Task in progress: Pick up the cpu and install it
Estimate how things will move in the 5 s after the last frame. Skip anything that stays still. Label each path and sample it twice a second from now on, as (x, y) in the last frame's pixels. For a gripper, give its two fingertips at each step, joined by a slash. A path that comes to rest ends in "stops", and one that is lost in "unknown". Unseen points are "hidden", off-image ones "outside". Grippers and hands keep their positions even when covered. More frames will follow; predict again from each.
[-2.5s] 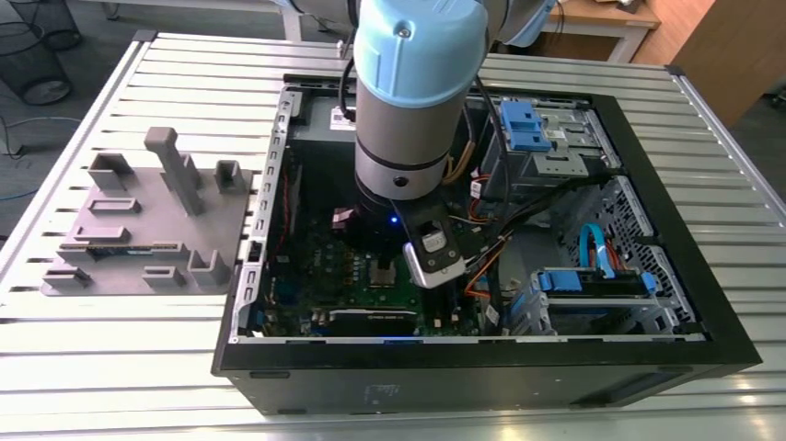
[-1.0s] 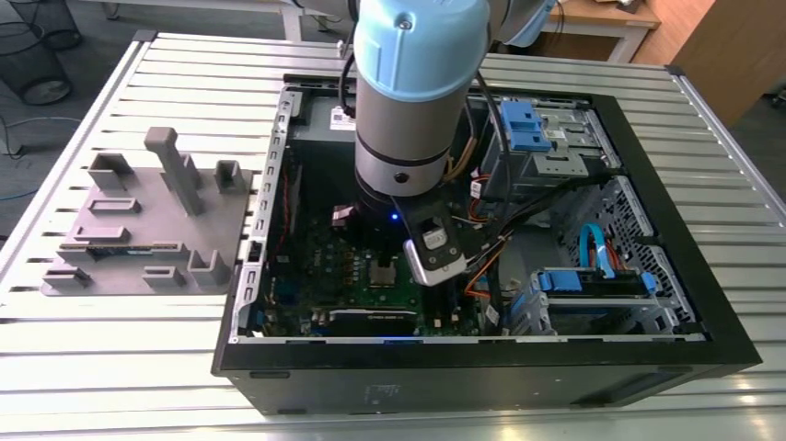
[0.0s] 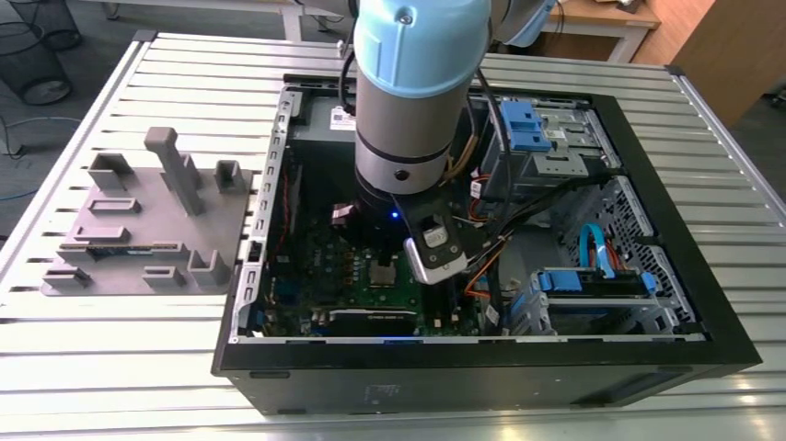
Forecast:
gripper: (389, 263)/(388, 263) (389, 261)/(389, 261) (389, 259)/(389, 259) (389, 256)/(388, 256) (391, 253)/(390, 253) (396, 250)/(396, 250) (403, 249)/(402, 248) (410, 247)/(409, 247) stops

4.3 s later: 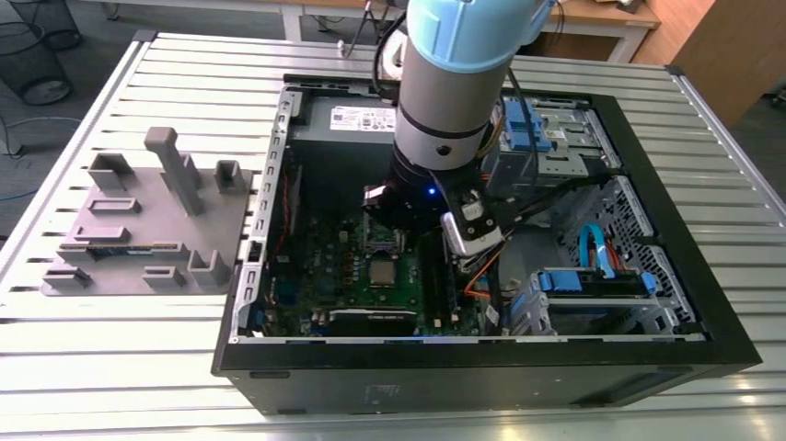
gripper: (415, 244)/(414, 244) (414, 244)/(413, 244) (414, 243)/(414, 243) (414, 242)/(414, 242) (414, 242)/(414, 242) (414, 239)/(413, 239) (416, 235)/(415, 235) (423, 233)/(422, 233) (423, 227)/(423, 228) stops

